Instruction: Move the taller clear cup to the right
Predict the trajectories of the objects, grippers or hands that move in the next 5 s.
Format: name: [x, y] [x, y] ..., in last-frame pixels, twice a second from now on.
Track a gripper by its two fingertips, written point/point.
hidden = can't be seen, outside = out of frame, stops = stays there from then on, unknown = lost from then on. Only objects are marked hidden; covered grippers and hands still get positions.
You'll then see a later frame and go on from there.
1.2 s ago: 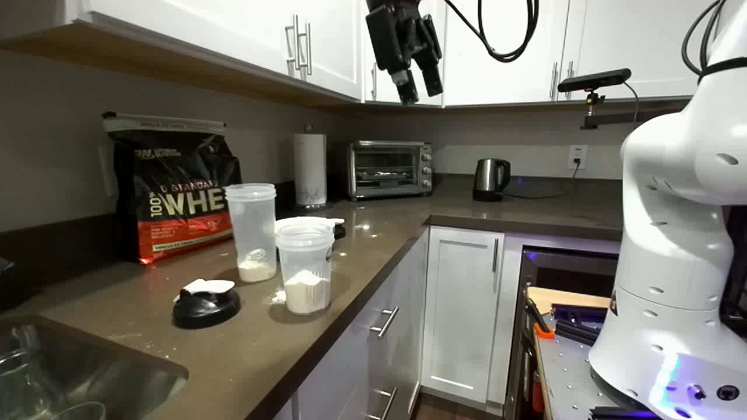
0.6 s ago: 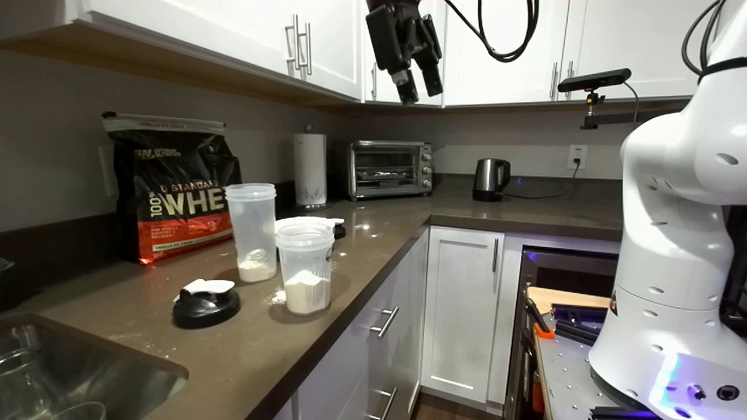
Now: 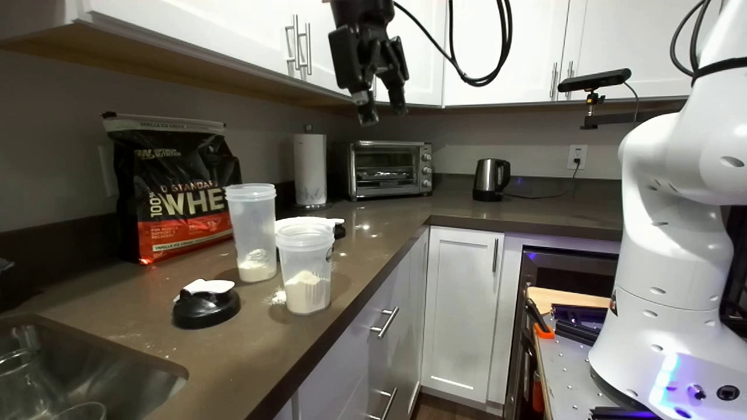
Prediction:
taller clear shaker cup: [253, 232] [253, 232] [253, 232] [253, 232] [253, 232] [253, 232] [253, 232] [253, 232] [251, 232] [245, 230] [240, 216]
gripper: [399, 116]/[371, 125] [364, 133]/[331, 140] [349, 131]/[312, 135] [336, 141]/[298, 145] [308, 144]/[264, 147] [293, 146]/[249, 148] [295, 169]/[254, 173] [290, 193]/[263, 196] [282, 197]/[264, 199] [271, 197]/[267, 197] [261, 183]/[257, 183]

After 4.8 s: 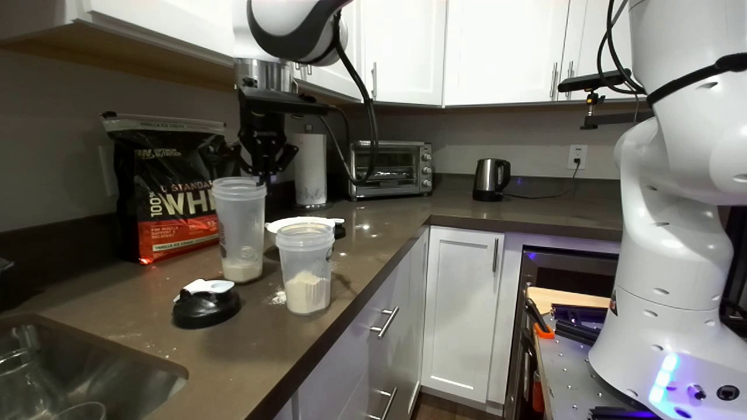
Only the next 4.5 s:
taller clear shaker cup: [240, 229] [243, 197] [286, 176] [314, 174] [339, 174] [358, 181] [365, 192] [364, 201] stops
gripper: [266, 194]/[262, 194] [270, 161]/[266, 161] [310, 143]/[306, 143] [337, 143]/[334, 144] [358, 147]/[355, 147] [375, 157]/[372, 157] [381, 168]/[379, 168] [381, 178]/[378, 178] [385, 180]/[377, 181] [384, 160]/[361, 160]

